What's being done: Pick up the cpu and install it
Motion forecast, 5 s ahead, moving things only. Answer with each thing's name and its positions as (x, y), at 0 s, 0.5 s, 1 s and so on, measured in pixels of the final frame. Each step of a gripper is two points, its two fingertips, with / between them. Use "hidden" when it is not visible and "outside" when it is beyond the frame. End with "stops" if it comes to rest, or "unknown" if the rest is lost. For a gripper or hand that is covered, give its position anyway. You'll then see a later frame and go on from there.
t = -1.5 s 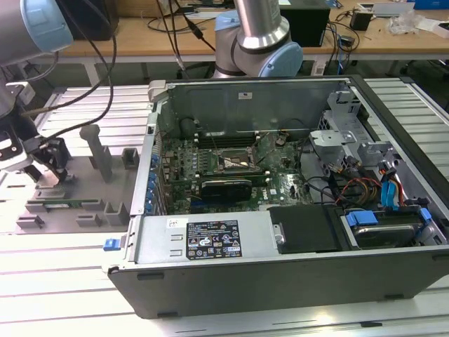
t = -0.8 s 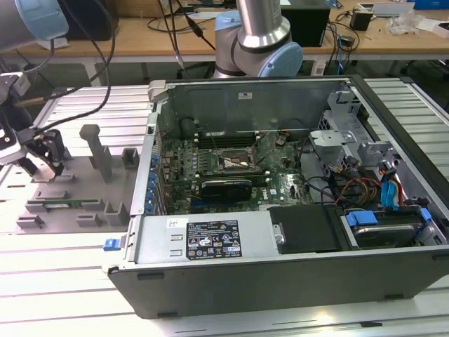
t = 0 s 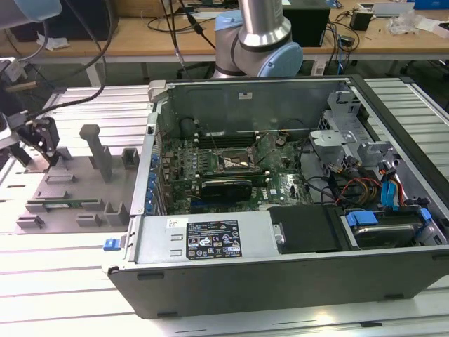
silver square CPU: (39, 164) (35, 159) (32, 154) (28, 149) (25, 145) (21, 140) (17, 134) (12, 128) (9, 122) (6, 117) (3, 110)
gripper: (53, 162)/(30, 163) (50, 156)/(26, 158) (47, 151)/(23, 153) (44, 147)/(20, 148) (41, 142)/(16, 143) (38, 137)/(13, 138) (34, 130)/(9, 132) (30, 124)/(4, 126) (27, 118)/(0, 120) (24, 114)/outside (21, 108)/outside

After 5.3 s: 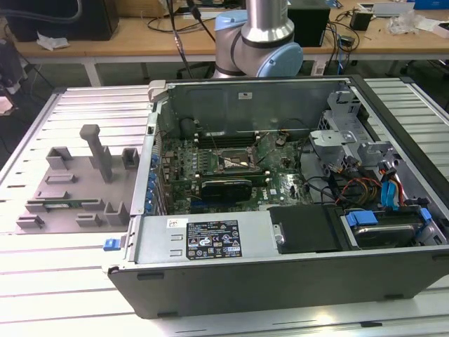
silver square CPU: (1, 106) (3, 100) (5, 94) (9, 90) (16, 90) (24, 89) (31, 89) (40, 89) (52, 88) (69, 88) (85, 87)
gripper: (17, 103)/outside (8, 87)/outside (20, 87)/outside (27, 87)/outside (33, 87)/(5, 88) (41, 87)/(12, 88) (51, 87)/(22, 88) (61, 86)/(32, 88) (70, 86)/(41, 88) (80, 86)/(51, 88) (89, 86)/(60, 88)

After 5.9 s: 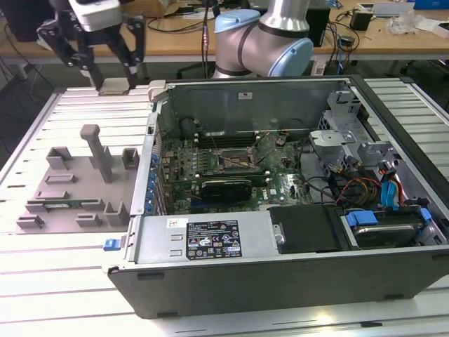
silver square CPU: (114, 86) (130, 86) (152, 85) (168, 84) (180, 84) (189, 84) (199, 84) (205, 86) (211, 89) (217, 93) (222, 98)
gripper: (130, 86)/(101, 87) (149, 86)/(120, 87) (170, 85)/(142, 87) (186, 85)/(158, 86) (197, 85)/(169, 86) (209, 85)/(181, 86) (217, 85)/(189, 86) (218, 86)/(190, 87) (222, 89)/(195, 90) (231, 94)/(204, 95) (237, 99)/(211, 101)

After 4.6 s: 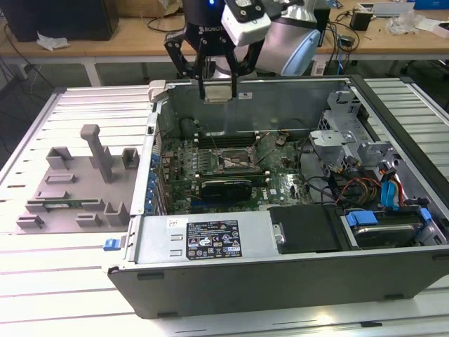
silver square CPU: (218, 93) (223, 99) (228, 105) (230, 111) (232, 117) (234, 121) (235, 126) (237, 131) stops
gripper: (233, 95)/(206, 96) (238, 100)/(212, 101) (242, 107)/(216, 108) (244, 113)/(219, 114) (246, 118)/(221, 119) (247, 122)/(223, 123) (249, 127)/(225, 128) (250, 132)/(226, 133) stops

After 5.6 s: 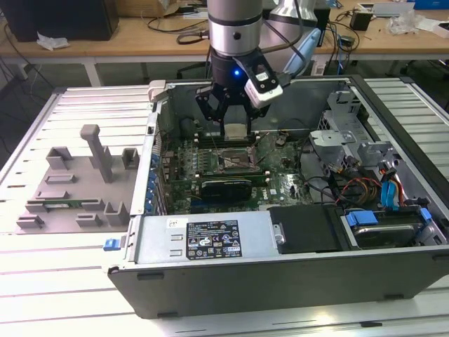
gripper: (247, 133)/(225, 134) (247, 135)/(225, 136) (246, 138)/(225, 139) (246, 138)/(225, 139) (246, 138)/(225, 139) (246, 138)/(225, 139) (247, 139)/(225, 138) (247, 140)/(226, 138) stops

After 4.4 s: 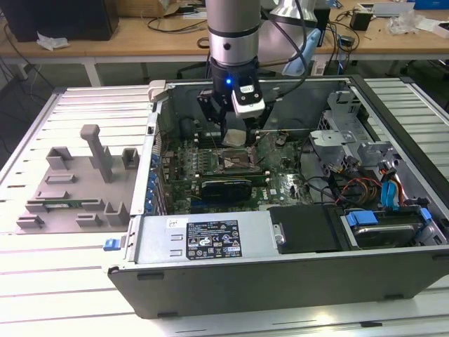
gripper: (248, 141)/(227, 137) (248, 143)/(228, 137) (248, 144)/(229, 137) (247, 145)/(230, 137) (247, 146)/(231, 136) (246, 147)/(232, 136) (245, 148)/(233, 136) (244, 149)/(234, 137) (242, 151)/(235, 138) stops

